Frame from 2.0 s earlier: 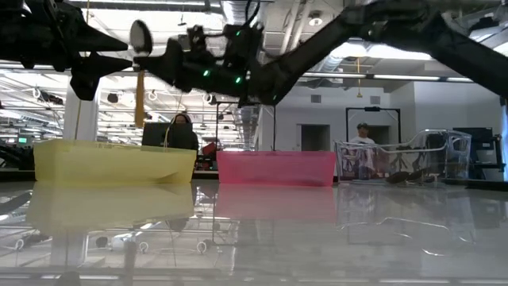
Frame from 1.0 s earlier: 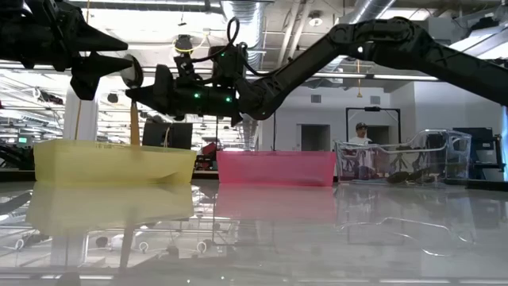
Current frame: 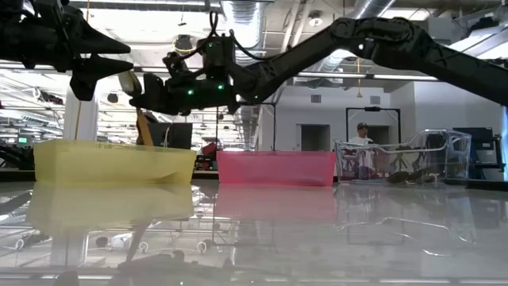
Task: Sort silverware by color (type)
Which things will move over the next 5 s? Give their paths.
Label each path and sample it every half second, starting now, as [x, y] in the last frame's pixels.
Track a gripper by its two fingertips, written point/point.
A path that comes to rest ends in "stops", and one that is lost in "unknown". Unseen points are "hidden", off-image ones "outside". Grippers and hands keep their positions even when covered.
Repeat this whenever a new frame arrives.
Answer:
spoon with orange handle: [140, 116] [140, 117] [140, 118] [141, 128] [143, 138] hidden hidden hidden hidden hidden hidden
robot's left gripper: [132, 65]/[130, 52] [133, 66]/[131, 54] [133, 67]/[132, 55] [133, 67]/[132, 55] [133, 67]/[132, 55] [133, 67]/[132, 55] [133, 46]/[130, 32] [131, 32]/[127, 17] stops
robot's right gripper: [130, 98]/[131, 98] [127, 95]/[127, 95] [129, 103]/[130, 103] [132, 110]/[132, 110] [134, 115]/[137, 115] [130, 116]/[141, 117] [155, 77]/[163, 80] [261, 0]/[263, 9] outside outside/[370, 14] [369, 26]/[366, 41]

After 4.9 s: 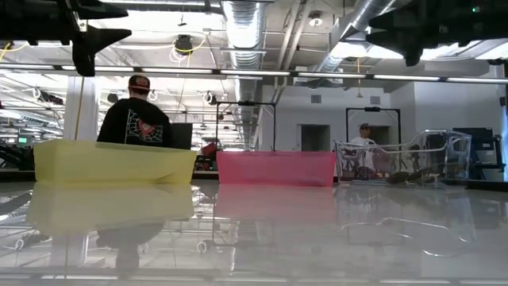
robot's left gripper: [130, 31]/[128, 16] [125, 18]/[122, 1] [130, 40]/[128, 26] [130, 38]/[128, 23] [132, 47]/[131, 33] [136, 55]/[134, 41] [136, 62]/[135, 49] [136, 65]/[135, 53] [135, 79]/[135, 69] [134, 74]/[131, 65] [136, 67]/[132, 57]
robot's right gripper: [367, 23]/[364, 37] [392, 8]/[388, 25] [407, 20]/[401, 37] [406, 34]/[401, 49] [401, 45]/[396, 60] [398, 55]/[394, 68] [396, 67]/[391, 80] [396, 68]/[391, 81] [396, 73]/[392, 86] [396, 74]/[392, 86] [394, 79]/[391, 90]

